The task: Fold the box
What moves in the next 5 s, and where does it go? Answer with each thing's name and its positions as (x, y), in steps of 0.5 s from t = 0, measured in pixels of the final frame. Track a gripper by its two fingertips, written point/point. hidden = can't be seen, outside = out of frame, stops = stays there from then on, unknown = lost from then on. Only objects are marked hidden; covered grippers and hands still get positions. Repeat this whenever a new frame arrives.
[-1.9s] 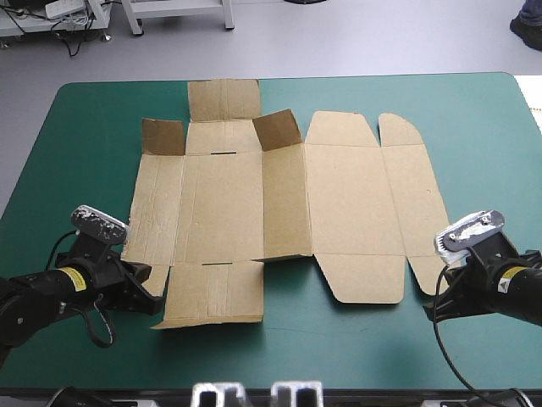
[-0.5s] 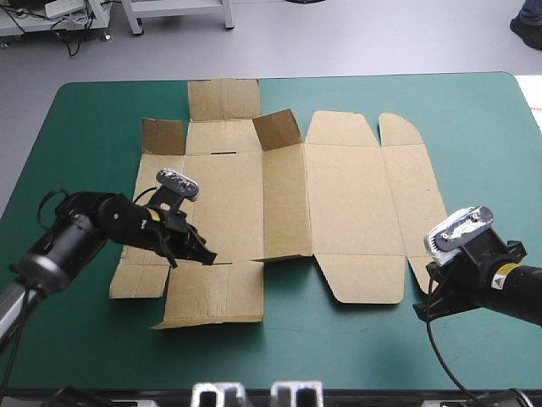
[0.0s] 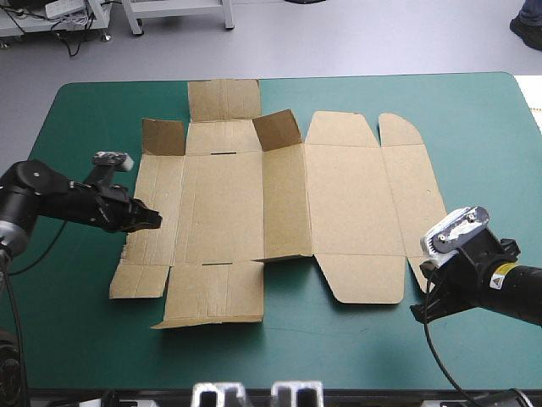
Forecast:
brown cardboard box: (275, 203) (275, 203) (275, 203) (276, 203) (276, 202) (277, 202) (286, 178) (289, 175) (279, 208) (269, 242) (269, 241)
left gripper: (161, 218)/(159, 226) (141, 220)/(135, 227) (139, 227)/(129, 237) (151, 229)/(138, 242) (166, 226)/(149, 239) (172, 229)/(162, 234) (173, 174)/(166, 179) (180, 140)/(176, 144) (199, 141)/(197, 147) (217, 142)/(218, 149) (225, 137)/(226, 146)
right gripper: (430, 276)/(436, 270) (429, 276)/(435, 270) (428, 276)/(434, 270) (427, 275)/(433, 270) (427, 274)/(433, 269) (427, 274)/(433, 269) (422, 259)/(427, 253) (416, 228)/(421, 222) (411, 172)/(416, 165) (405, 115)/(410, 109) (401, 97)/(406, 91)

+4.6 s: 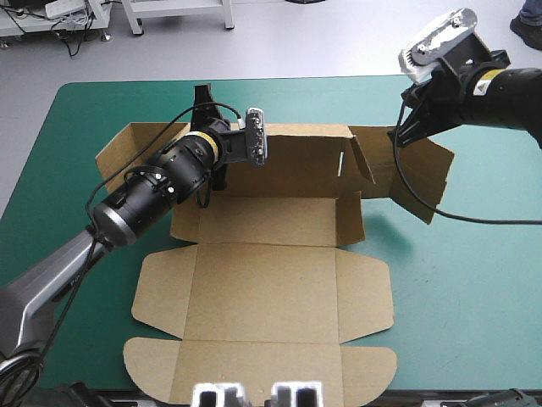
brown cardboard box: (267, 250) (270, 238) (272, 226) (274, 217) (271, 218) (269, 220) (266, 222) (266, 224) (264, 228) (267, 230) (271, 232)
left gripper: (222, 142)/(224, 150) (226, 135)/(226, 144) (230, 127)/(229, 138) (233, 121)/(231, 132) (233, 117)/(231, 130) (232, 114)/(231, 127) (234, 113)/(232, 126) (234, 116)/(232, 128) (233, 124)/(231, 136) (234, 128)/(234, 140) (236, 132)/(238, 143)
right gripper: (404, 101)/(409, 94) (400, 95)/(405, 90) (397, 90)/(400, 85) (391, 91)/(395, 86) (381, 112)/(384, 108) (371, 134)/(374, 130) (358, 160)/(360, 155) (358, 174)/(358, 169) (347, 198)/(347, 193) (341, 190)/(342, 185) (337, 176)/(338, 171)

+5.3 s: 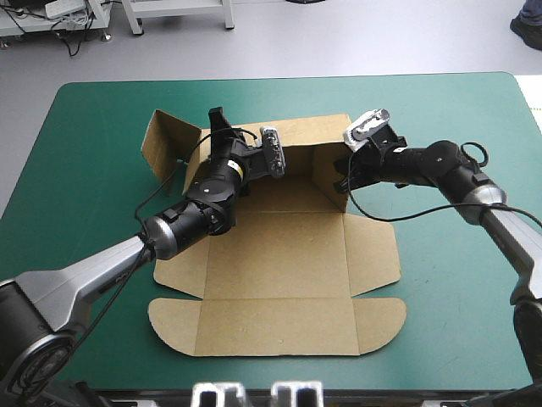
brown cardboard box: (274, 233) (273, 241) (283, 258) (291, 253) (315, 259) (334, 271) (333, 262) (324, 248) (324, 248) (326, 248) (332, 241)
left gripper: (237, 134)/(240, 144) (238, 135)/(248, 166) (254, 152)/(267, 192) (230, 172)/(251, 212) (168, 154)/(188, 179) (113, 156)/(126, 176) (108, 158)/(121, 178) (108, 158)/(121, 178) (112, 157)/(124, 177) (115, 157)/(126, 176) (121, 156)/(130, 173)
right gripper: (335, 168)/(335, 163) (335, 167)/(336, 162) (335, 166)/(335, 161) (343, 158)/(344, 153) (373, 162)/(375, 156) (387, 169)/(389, 163) (370, 156)/(373, 152) (362, 121)/(368, 118) (357, 152)/(374, 145) (354, 172)/(376, 163) (363, 153)/(375, 147)

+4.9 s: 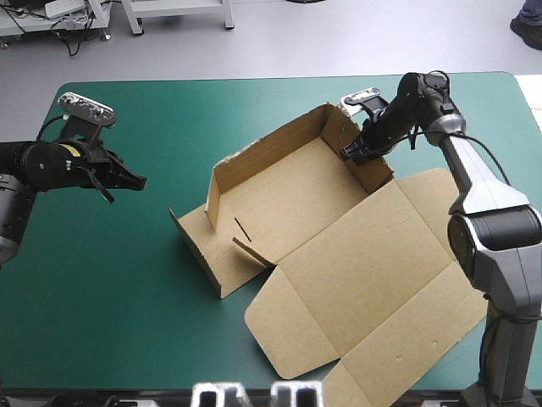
brown cardboard box: (333, 248) (330, 219) (327, 190) (324, 161) (351, 165) (334, 164) (316, 162) (303, 168) (295, 180) (292, 201) (291, 227)
left gripper: (117, 158)/(127, 176) (134, 149)/(141, 164) (152, 140)/(155, 152) (170, 131)/(170, 140) (218, 129)/(218, 137) (216, 123)/(216, 131) (214, 118)/(214, 125) (215, 116)/(214, 124) (214, 121)/(209, 130) (209, 138)/(196, 144) (212, 162)/(200, 164)
right gripper: (358, 161)/(370, 155) (379, 126)/(389, 122) (400, 92)/(409, 89) (420, 58)/(428, 56) (414, 76)/(423, 74) (392, 77)/(401, 74) (370, 77)/(378, 75) (351, 84)/(359, 82) (336, 96)/(345, 94) (339, 123)/(347, 120) (340, 149)/(349, 147)

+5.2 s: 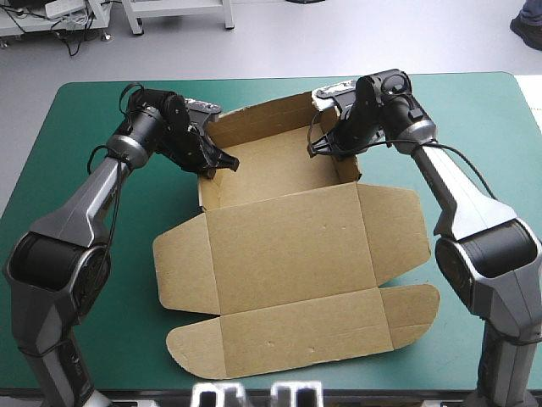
brown cardboard box: (292, 236) (290, 239) (289, 242) (293, 242) (297, 243) (298, 243) (298, 243) (315, 243) (332, 243) (366, 233) (412, 214)
left gripper: (213, 173)/(202, 174) (216, 173)/(205, 174) (219, 173)/(206, 174) (224, 172)/(204, 169) (229, 170)/(202, 165) (207, 158)/(183, 158) (163, 139)/(149, 149) (147, 186)/(136, 196) (133, 236)/(124, 247) (126, 258)/(118, 269) (125, 258)/(117, 269)
right gripper: (339, 157)/(347, 154) (339, 163)/(348, 160) (339, 168)/(349, 165) (334, 169)/(356, 163) (329, 170)/(362, 160) (335, 160)/(368, 149) (350, 141)/(372, 130) (352, 145)/(369, 136) (354, 150)/(364, 143) (392, 145)/(400, 141) (459, 134)/(468, 132)

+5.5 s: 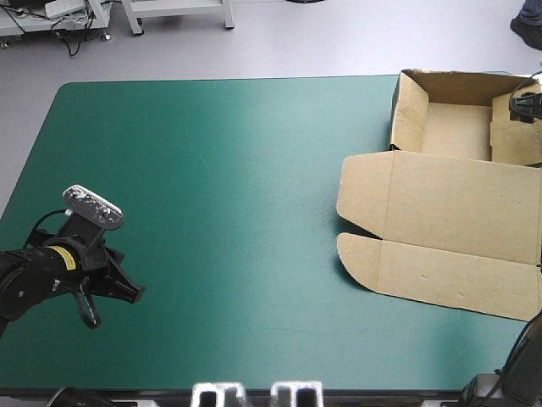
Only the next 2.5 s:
left gripper: (123, 257)/(115, 269) (124, 257)/(116, 269) (124, 258)/(117, 270) (129, 265)/(121, 275) (135, 273)/(126, 282) (139, 278)/(129, 287)
right gripper: (532, 121)/(540, 121) (498, 77)/(518, 79) (464, 34)/(495, 37) (448, 115)/(478, 116) (436, 224)/(462, 222) (429, 289)/(453, 284)

